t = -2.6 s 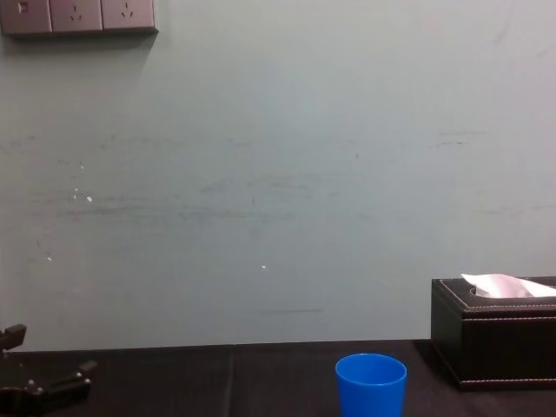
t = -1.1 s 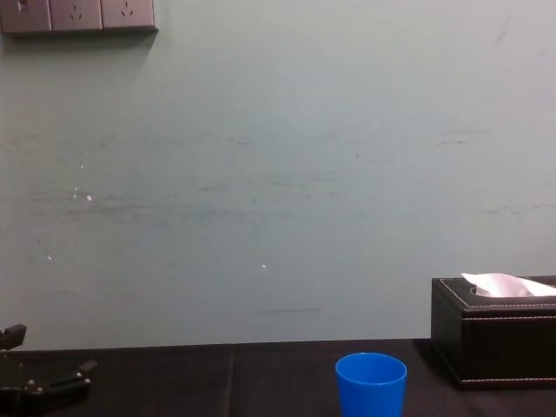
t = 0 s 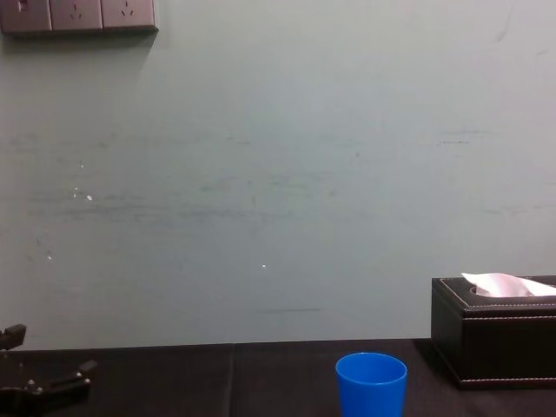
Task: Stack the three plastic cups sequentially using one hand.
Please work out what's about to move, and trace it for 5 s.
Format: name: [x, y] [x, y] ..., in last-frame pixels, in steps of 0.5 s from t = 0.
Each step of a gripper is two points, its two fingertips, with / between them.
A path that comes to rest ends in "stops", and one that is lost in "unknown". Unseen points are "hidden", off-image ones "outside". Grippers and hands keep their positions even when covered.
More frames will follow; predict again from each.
yellow plastic cup: hidden hidden hidden hidden [512, 415] [503, 390] [464, 351] [413, 311] [396, 310] [382, 311] [374, 315]
right gripper: outside outside outside outside outside [478, 384]/[518, 348] [439, 351]/[480, 320] [387, 305]/[429, 281] [370, 303]/[412, 280] [356, 304]/[397, 282] [349, 308]/[390, 286]

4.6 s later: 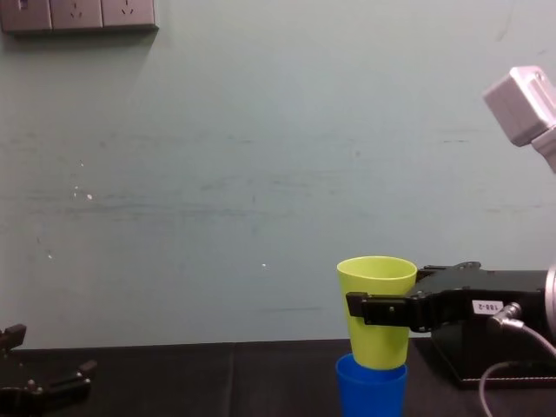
yellow plastic cup: [378, 311] [373, 317] [369, 324] [368, 336] [371, 354] [372, 384] [372, 390] stops
right gripper: [352, 304]/[394, 282] [348, 309]/[389, 288] [344, 316]/[386, 294] [344, 328]/[386, 305] [346, 343]/[389, 317] [342, 345]/[394, 314] [341, 343]/[395, 312] [375, 345]/[427, 310] [426, 372]/[476, 341] [475, 411]/[524, 392] outside

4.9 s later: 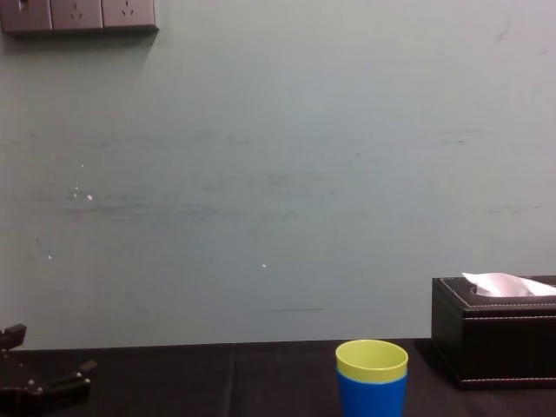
purple plastic cup: hidden hidden hidden hidden hidden hidden hidden hidden hidden [365, 402] [384, 332]
right gripper: outside outside outside outside outside outside outside outside outside [345, 403]/[384, 392] [365, 332]/[402, 303]

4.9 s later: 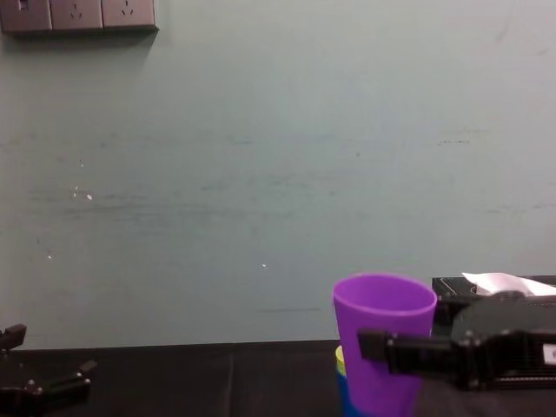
purple plastic cup: [384, 343] [384, 285] [382, 291] [380, 297] [378, 302] [375, 309] [375, 323] [374, 334] [372, 379] stops
right gripper: [365, 345]/[402, 315] [363, 280]/[400, 259] [362, 286]/[398, 265] [360, 291]/[396, 272] [358, 297]/[394, 277] [355, 304]/[392, 284] [356, 318]/[392, 297] [356, 329]/[392, 307] [351, 332]/[403, 307] [366, 332]/[420, 308] [443, 337]/[501, 313]

